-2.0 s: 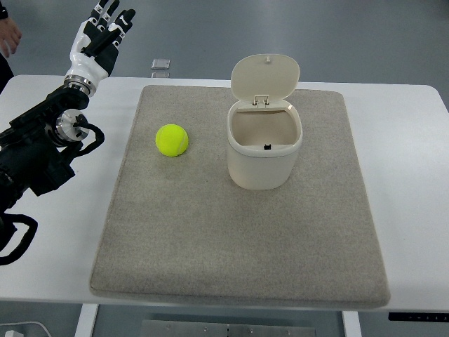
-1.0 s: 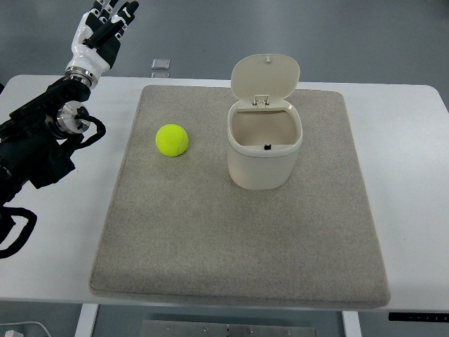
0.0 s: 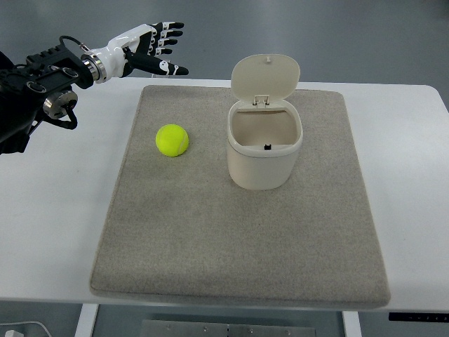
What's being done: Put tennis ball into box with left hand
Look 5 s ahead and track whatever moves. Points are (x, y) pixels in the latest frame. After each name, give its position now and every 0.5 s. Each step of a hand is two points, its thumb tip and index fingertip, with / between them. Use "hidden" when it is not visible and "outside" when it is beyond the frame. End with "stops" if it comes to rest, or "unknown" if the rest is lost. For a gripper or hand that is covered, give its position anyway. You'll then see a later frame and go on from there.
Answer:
left robot hand: (187, 72)/(183, 25) (188, 85)/(192, 37) (188, 98)/(196, 50) (186, 108)/(199, 61) (183, 124)/(202, 80) (179, 141)/(206, 100) (174, 143)/(206, 104) (164, 142)/(196, 102) (159, 145)/(190, 104) (158, 151)/(188, 110) (158, 158)/(187, 116)

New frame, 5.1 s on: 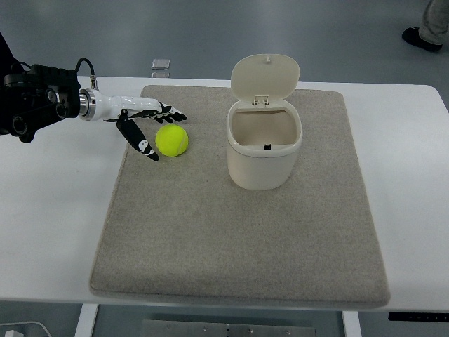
yellow tennis ball: (172, 140) (172, 140) (172, 140) (172, 140) (172, 140) (172, 140) (172, 140) (170, 136) (167, 59) hidden hidden
left robot hand: (158, 159)/(187, 118) (162, 161)/(189, 119) (168, 161)/(193, 118) (170, 161)/(195, 119) (170, 161)/(194, 121) (172, 159)/(193, 125) (175, 156)/(191, 132) (176, 149)/(188, 130) (176, 64)/(181, 44) outside outside
bystander's hand: outside outside outside outside outside outside outside (8, 28)/(4, 37) (24, 35)/(17, 41) outside (30, 33)/(23, 39)

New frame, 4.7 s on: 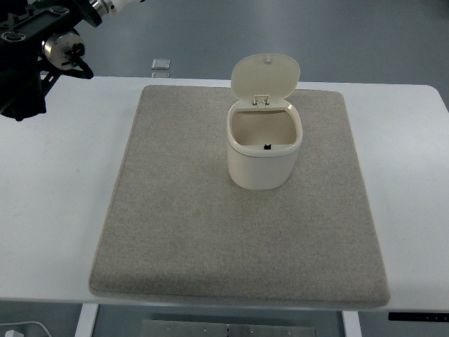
yellow tennis ball: hidden hidden hidden hidden (300, 100) (274, 106) (266, 113) (264, 125) (262, 136) stops
left robot hand: outside outside outside outside (301, 112)/(328, 91) (276, 119)/(299, 98) (269, 126)/(289, 104) (270, 132)/(296, 96) (279, 123)/(311, 65) outside outside
bystander's hand: outside (30, 33)/(23, 39) (27, 34)/(20, 41) (24, 34)/(17, 44) (12, 34)/(8, 43) outside outside outside outside outside outside

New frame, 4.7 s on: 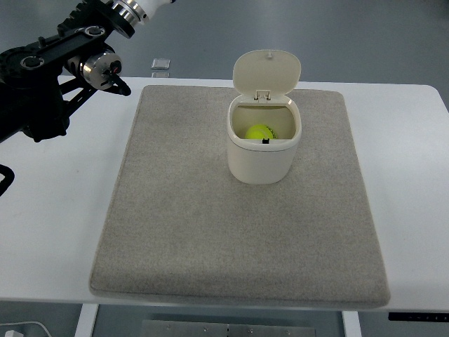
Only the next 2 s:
left robot hand: outside outside (147, 0)/(130, 0) (154, 10)/(137, 0) (150, 16)/(133, 1)
bystander's hand: outside outside (9, 17)/(6, 27) (23, 26)/(15, 34) (21, 35)/(15, 47)

